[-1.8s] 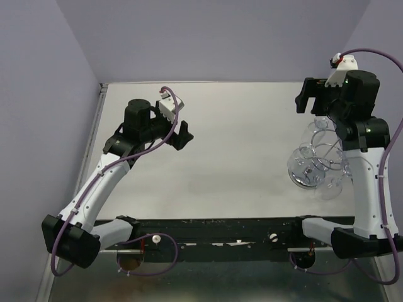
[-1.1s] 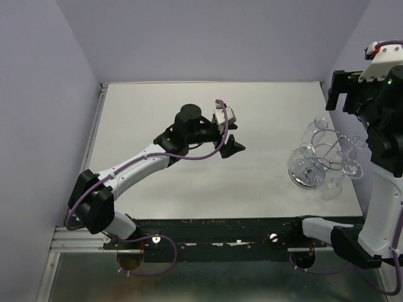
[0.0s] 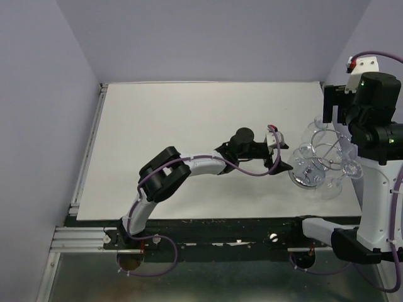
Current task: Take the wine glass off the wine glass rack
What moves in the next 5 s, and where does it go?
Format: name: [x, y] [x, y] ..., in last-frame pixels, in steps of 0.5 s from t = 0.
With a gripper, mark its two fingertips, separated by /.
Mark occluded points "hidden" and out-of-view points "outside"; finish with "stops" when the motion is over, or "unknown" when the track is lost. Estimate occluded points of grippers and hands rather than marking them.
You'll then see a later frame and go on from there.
clear wine glass: [300, 159] [300, 159] [300, 159] [300, 159] [300, 159] [299, 158] [298, 155] [299, 155] [300, 155] [294, 150] [255, 138]
robot's left gripper: [289, 147]/[293, 167] [302, 149]/[305, 169] [301, 152]/[305, 171] [302, 155]/[305, 170] [302, 155]/[305, 170] [298, 156]/[302, 171] [293, 153]/[297, 168] [298, 151]/[301, 166] [301, 155]/[305, 170] [293, 152]/[298, 166] [250, 134]/[257, 146]
robot's right gripper: [333, 108]/[367, 106] [326, 113]/[358, 111] [319, 113]/[350, 111] [318, 117]/[349, 115] [318, 117]/[348, 115] [318, 116]/[349, 114] [320, 110]/[351, 107] [320, 109]/[351, 106] [319, 111]/[349, 108] [317, 112]/[347, 108] [312, 101]/[342, 95]

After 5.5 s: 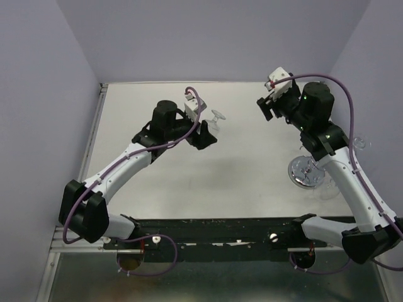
clear wine glass: [213, 124] [189, 111] [182, 118] [181, 123] [180, 127] [180, 129] [195, 139] [209, 158] [213, 167] stops
robot's left gripper: [208, 129]/[217, 139] [190, 117]/[196, 111] [188, 125]/[189, 110] [189, 129]/[189, 113] [188, 133]/[188, 117] [187, 136]/[187, 119] [163, 140]/[164, 121] [145, 122]/[155, 110] [132, 126]/[149, 120] [143, 131]/[161, 129] [175, 134]/[188, 141]
robot's right gripper: [259, 100]/[276, 85] [231, 109]/[244, 93] [203, 134]/[215, 122] [192, 125]/[204, 117] [187, 130]/[198, 122] [191, 125]/[191, 125] [202, 130]/[202, 130] [216, 154]/[216, 154] [217, 160]/[217, 160] [211, 160]/[217, 145] [244, 107]/[263, 94]

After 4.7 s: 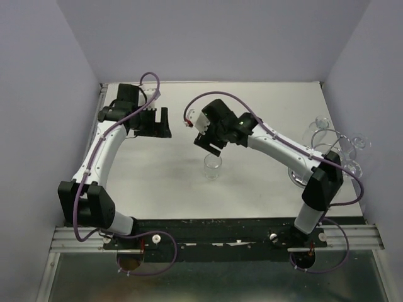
clear wine glass: [213, 167] [213, 167] [213, 166] [212, 165] [205, 150] [178, 129] [169, 123] stops
robot's left gripper: [153, 134]/[171, 135] [191, 137]/[202, 147] [206, 148]/[211, 156] [209, 154]/[211, 157] [207, 149]/[207, 149] [165, 115]/[165, 115] [164, 116]/[164, 116] [159, 108]/[166, 109] [154, 78]/[165, 81] [212, 103]/[223, 117] [269, 112]/[274, 133]
robot's right gripper: [211, 149]/[218, 133] [257, 92]/[280, 79] [291, 86]/[317, 81] [297, 85]/[323, 82] [298, 87]/[323, 84] [300, 88]/[325, 86] [296, 89]/[321, 86] [291, 90]/[314, 87] [292, 89]/[316, 85] [302, 93]/[328, 88] [336, 102]/[367, 100]

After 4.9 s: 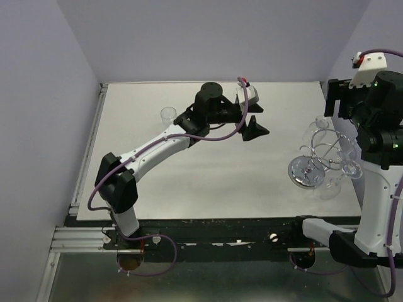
clear wine glass: [314, 131] [314, 131] [314, 131] [314, 131] [314, 131] [314, 131] [303, 131] [293, 130] [285, 124] [276, 123] [272, 123]
chrome wine glass rack: [319, 159] [319, 159] [319, 159] [319, 159] [319, 159] [318, 158] [310, 158] [302, 157] [296, 149] [292, 147] [289, 145]
clear wine glass: [336, 182] [336, 182] [336, 182] [336, 182] [336, 182] [336, 182] [330, 180] [325, 177] [320, 167] [315, 161] [312, 161]
clear wine glass: [348, 149] [348, 149] [348, 149] [348, 149] [348, 149] [347, 149] [337, 147] [329, 145] [320, 135] [310, 130] [305, 128]
robot's left gripper: [263, 110]/[269, 131] [279, 123]/[283, 142] [273, 128]/[276, 148] [272, 129]/[276, 148] [272, 129]/[276, 148] [272, 129]/[276, 148] [272, 129]/[276, 148] [272, 129]/[276, 148] [272, 129]/[276, 148] [271, 130]/[275, 149] [265, 130]/[270, 148]
robot's right gripper: [330, 98]/[361, 95] [341, 133]/[359, 135] [333, 141]/[343, 142] [335, 139]/[341, 140] [336, 136]/[340, 137] [337, 135]/[337, 135] [328, 133]/[328, 133] [321, 130]/[321, 130] [313, 122]/[313, 121] [302, 117]/[303, 117] [299, 115]/[299, 115]

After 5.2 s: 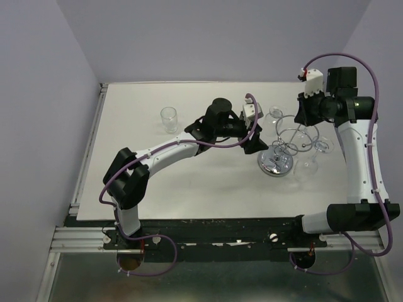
clear wine glass: [271, 123] [270, 125] [270, 125] [270, 125] [270, 125] [270, 125] [270, 124] [270, 124] [268, 123] [265, 119] [249, 114]
robot's left gripper: [263, 130]/[269, 147] [263, 130]/[269, 148] [261, 126]/[267, 145] [255, 121]/[260, 139] [266, 117]/[272, 135] [268, 117]/[275, 135] [270, 118]/[276, 135] [271, 120]/[275, 133] [268, 120]/[274, 133] [264, 115]/[272, 127] [252, 113]/[262, 122]
robot's right gripper: [298, 119]/[299, 119] [297, 114]/[304, 111] [297, 103]/[316, 97] [299, 95]/[319, 90] [298, 98]/[317, 93] stops

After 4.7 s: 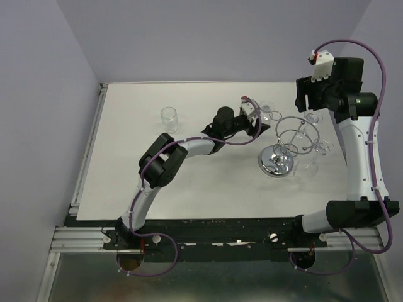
clear wine glass: [264, 117] [242, 112] [212, 123] [193, 125] [189, 114] [186, 110] [180, 111] [178, 111] [190, 105] [203, 99] [210, 119]
robot's left gripper: [261, 114]/[270, 125] [245, 113]/[254, 123] [206, 122]/[214, 135] [186, 131]/[194, 135] [193, 117]/[194, 107] [193, 116]/[193, 101] [187, 120]/[186, 104] [184, 120]/[183, 104] [184, 119]/[183, 103] [179, 123]/[179, 103] [168, 116]/[172, 99]
robot's right gripper: [296, 102]/[315, 97] [297, 91]/[316, 86] [277, 93]/[295, 82] [231, 123]/[242, 104] [201, 128]/[206, 116] [195, 118]/[202, 108] [192, 109]/[192, 109] [188, 109]/[188, 109] [186, 108]/[186, 108] [198, 102]/[198, 102] [218, 112]/[218, 112]

